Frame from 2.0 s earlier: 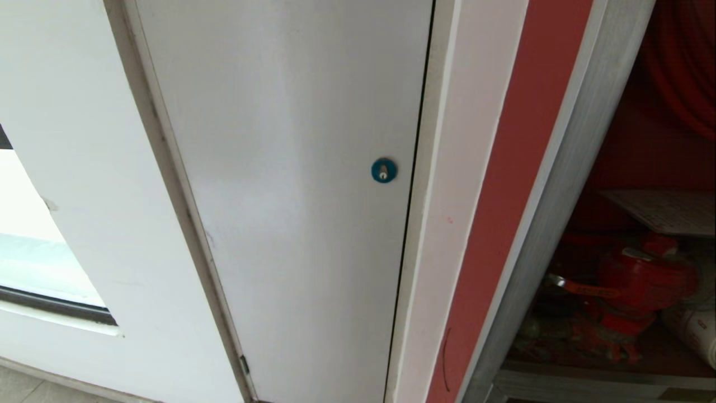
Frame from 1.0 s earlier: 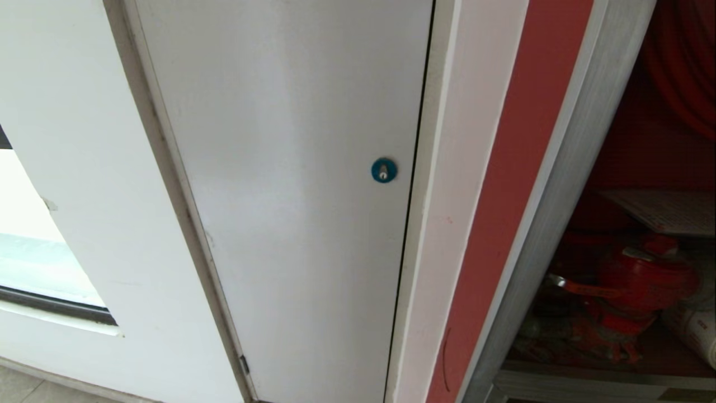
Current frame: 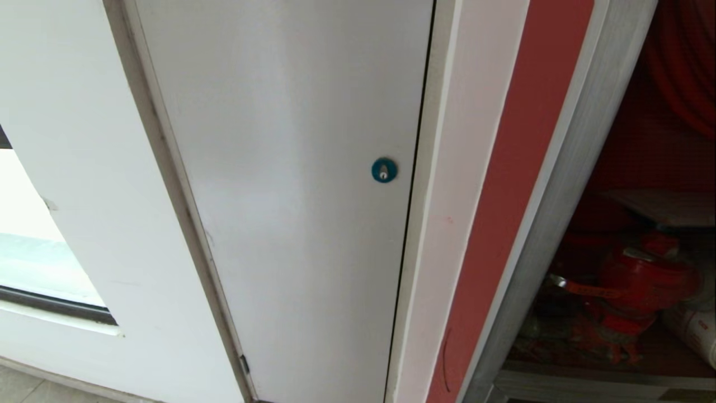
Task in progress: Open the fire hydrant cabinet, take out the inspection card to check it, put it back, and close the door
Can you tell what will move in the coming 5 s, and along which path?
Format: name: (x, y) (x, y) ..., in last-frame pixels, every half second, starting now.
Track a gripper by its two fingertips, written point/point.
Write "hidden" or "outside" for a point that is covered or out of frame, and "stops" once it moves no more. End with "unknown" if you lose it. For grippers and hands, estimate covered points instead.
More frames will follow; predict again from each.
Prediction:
laminated inspection card: (691, 210) (701, 219) (704, 225) (706, 221) (706, 239) (708, 278) (696, 328) (675, 380) (634, 398) (646, 390) (632, 363)

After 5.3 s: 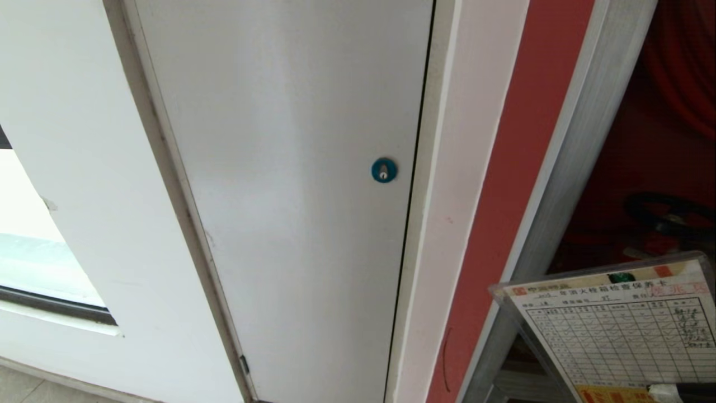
laminated inspection card: (624, 349) (609, 366) (615, 387) (625, 339) (633, 248) (613, 178) (582, 132) (508, 157) (439, 191) (407, 228) (403, 245)
black gripper with taped fingertips: (650, 393)/(653, 396) (635, 399)/(639, 401) outside (640, 393)/(643, 396) (636, 342)/(639, 344) (612, 285)/(615, 287) (571, 245)/(576, 248) (502, 261)/(506, 264) (439, 289)/(443, 291) (417, 328)/(420, 330) (420, 353)/(424, 355)

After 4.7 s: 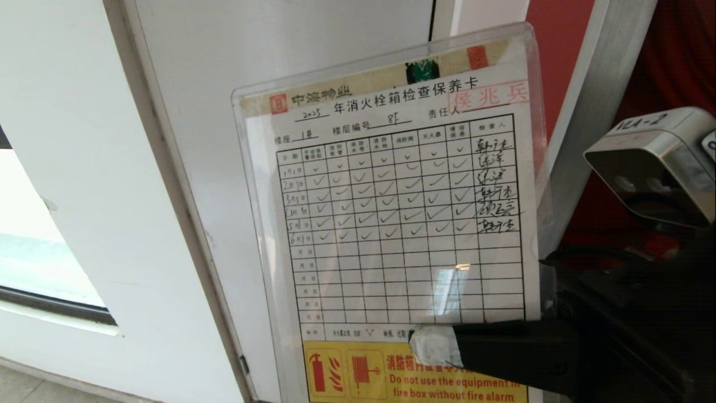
laminated inspection card: (398, 244) (406, 246) (439, 244) (473, 242) (521, 238) (652, 219) (700, 243) hidden hidden hidden hidden
black gripper with taped fingertips: (411, 341)/(414, 344) (425, 358)/(429, 360) (455, 361)/(459, 363) (487, 363)/(490, 365) (514, 365)/(517, 367) outside outside outside outside outside outside

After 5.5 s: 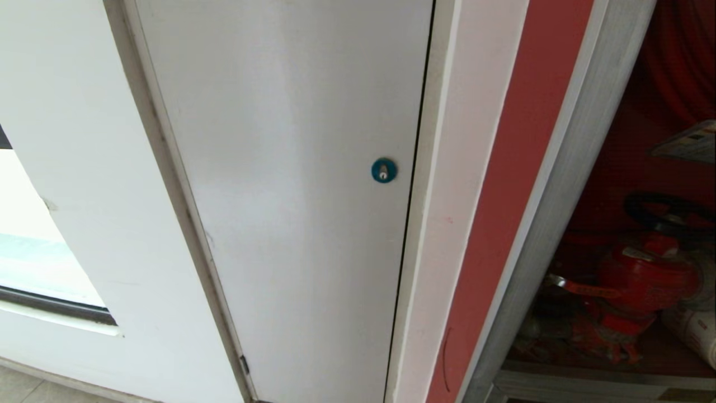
laminated inspection card: (705, 143) (693, 177) (691, 188) (690, 191) (690, 193) (691, 190) (693, 189) (696, 187) (699, 186) hidden hidden

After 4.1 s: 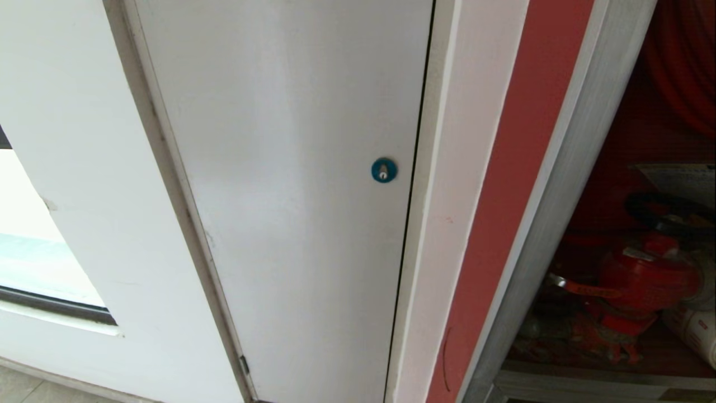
laminated inspection card: (700, 186) hidden hidden hidden hidden hidden hidden (692, 214) stops
black gripper with taped fingertips: outside outside outside outside outside outside (669, 257)/(676, 255) (671, 259)/(692, 260) (676, 265)/(712, 268) outside outside

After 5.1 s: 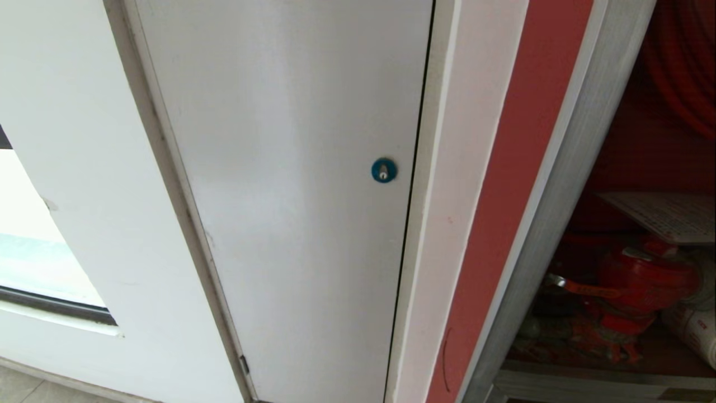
black gripper with taped fingertips: outside outside outside outside (668, 248)/(671, 256) (657, 240)/(661, 248) (656, 241)/(659, 249) (679, 260)/(682, 269) outside outside outside

